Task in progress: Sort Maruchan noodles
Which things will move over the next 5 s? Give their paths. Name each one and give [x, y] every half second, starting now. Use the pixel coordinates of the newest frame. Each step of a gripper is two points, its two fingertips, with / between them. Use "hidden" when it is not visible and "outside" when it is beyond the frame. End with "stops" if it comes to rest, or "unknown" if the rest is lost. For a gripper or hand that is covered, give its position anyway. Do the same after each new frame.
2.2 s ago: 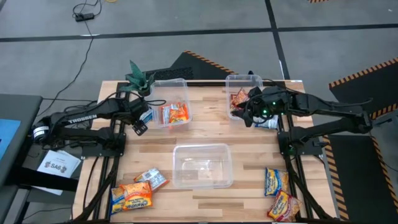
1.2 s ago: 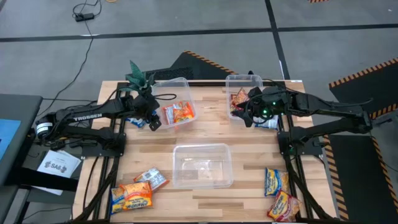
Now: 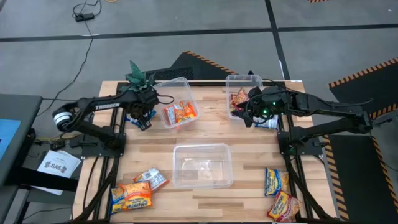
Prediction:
blue ramen packet: [141, 117] [138, 116] [141, 118] [144, 124] [144, 125] [144, 125] [143, 125] [141, 123] [141, 114] [160, 130] [191, 162]
robot's left gripper: [137, 114]/[141, 121] [138, 119]/[138, 119] [135, 115]/[135, 115] [135, 115]/[135, 115] [138, 113]/[143, 119] [137, 120]/[145, 126] [136, 122]/[144, 128] [141, 124]/[141, 124] [135, 116]/[135, 116] [146, 113]/[146, 113] [190, 159]/[190, 159]

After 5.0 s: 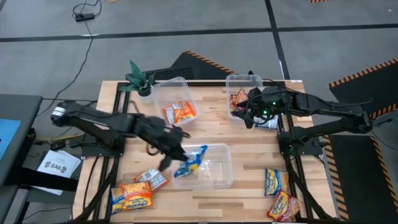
blue ramen packet: [191, 162] [202, 171] stops
blue ramen packet: [267, 117] [267, 117] [267, 117] [267, 117] [267, 117] [267, 117] [267, 117] [267, 117] [267, 118] [272, 115] [267, 95]
clear bin with red packets: [244, 98] [244, 98] [244, 98] [244, 98] [243, 97] [239, 96] [235, 95] stops
robot's left gripper: [190, 159]/[190, 159] [196, 158]/[196, 164] [175, 112]/[177, 121] [158, 94]/[160, 103] stops
robot's right gripper: [232, 113]/[236, 106] [232, 116]/[236, 108] [251, 131]/[256, 125] [271, 122]/[283, 121] [270, 103]/[270, 103] [255, 100]/[255, 100] [268, 108]/[270, 108] [266, 113]/[276, 115] [267, 114]/[277, 118] [272, 117]/[272, 118] [278, 88]/[278, 88]

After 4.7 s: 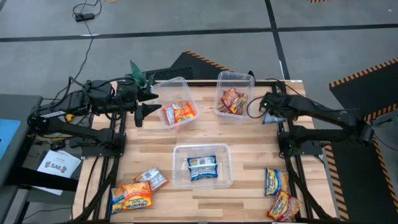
blue ramen packet: [274, 114] [262, 83] [241, 116] [219, 149] [211, 163] stops
orange ramen packet: [136, 195] [136, 195] [136, 195] [136, 195] [136, 195] [136, 195] [136, 195] [136, 195] [136, 195] [138, 191] [140, 187]
robot's left gripper: [159, 96]/[161, 105] [159, 96]/[161, 105] [158, 94]/[161, 102] [158, 94]/[161, 102] [159, 98]/[162, 106] [159, 108]/[161, 116] [157, 125]/[154, 135] [159, 143]/[155, 151] [143, 179]/[142, 188] [139, 184]/[138, 194] [138, 185]/[138, 191]
robot's right gripper: [275, 111]/[275, 111] [262, 80]/[262, 80] [215, 149]/[215, 149] [208, 162]/[208, 159] [215, 150]/[214, 142] [220, 131]/[218, 123] [218, 123]/[218, 119] [218, 125]/[219, 120] [228, 134]/[229, 128] [230, 136]/[232, 130] [230, 137]/[232, 130]

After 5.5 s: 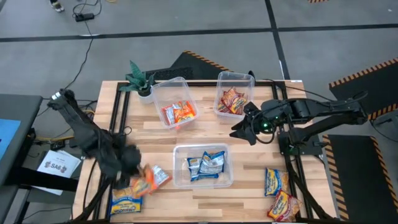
blue and yellow ramen packet: [276, 182] [276, 182] [276, 182] [276, 182] [276, 182] [277, 183] [279, 184] [258, 166] [234, 159] [208, 162] [187, 166]
orange ramen packet: [142, 182] [169, 114] [172, 101] stops
robot's left gripper: [142, 175]/[142, 175] [167, 103]/[167, 103] [170, 93]/[172, 97] [165, 104]/[169, 110] [157, 99]/[159, 106] [160, 102]/[162, 109] stops
robot's right gripper: [230, 135]/[232, 129] [228, 130]/[231, 124] [228, 129]/[231, 123] [237, 148]/[240, 143] [268, 177]/[278, 172] [269, 175]/[279, 171] [271, 175]/[271, 175] [258, 157]/[259, 157] [219, 143]/[219, 143] [197, 154]/[198, 152] [197, 155]/[199, 148]

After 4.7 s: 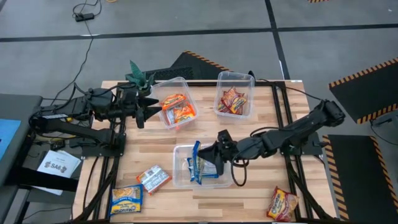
blue and yellow ramen packet: [197, 162] [184, 167] stops
orange and white ramen packet: [154, 179] [154, 179] [154, 179] [154, 179] [154, 179] [155, 183] [153, 182] [146, 175] [146, 173] stops
robot's left gripper: [159, 101]/[162, 107] [162, 108]/[162, 115] [156, 152]/[157, 160] [149, 171]/[150, 182] [150, 174]/[152, 184] [151, 174]/[152, 183] [149, 178]/[149, 178] [143, 173]/[143, 173] [145, 170]/[145, 170] [146, 167]/[146, 167] [139, 161]/[139, 169]
robot's right gripper: [197, 155]/[198, 151] [204, 151]/[206, 143] [218, 147]/[220, 138] [219, 147]/[222, 139] [221, 148]/[224, 139] stops

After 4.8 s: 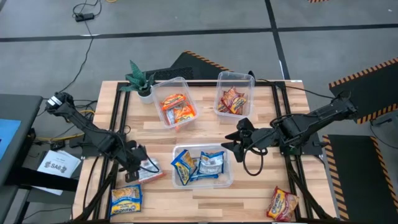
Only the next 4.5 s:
orange and white ramen packet: [148, 170] [148, 171] [146, 172] [144, 172] [152, 167] [151, 156] [145, 152] [141, 155] [138, 156] [138, 156]
robot's left gripper: [140, 165]/[141, 169] [140, 157]/[138, 169] [140, 160]/[136, 172] [142, 162]/[140, 169] [146, 164]/[146, 164] [144, 152]/[144, 152] [148, 141]/[148, 141] [143, 141]/[144, 145] [144, 144]/[148, 157] [143, 144]/[151, 154]

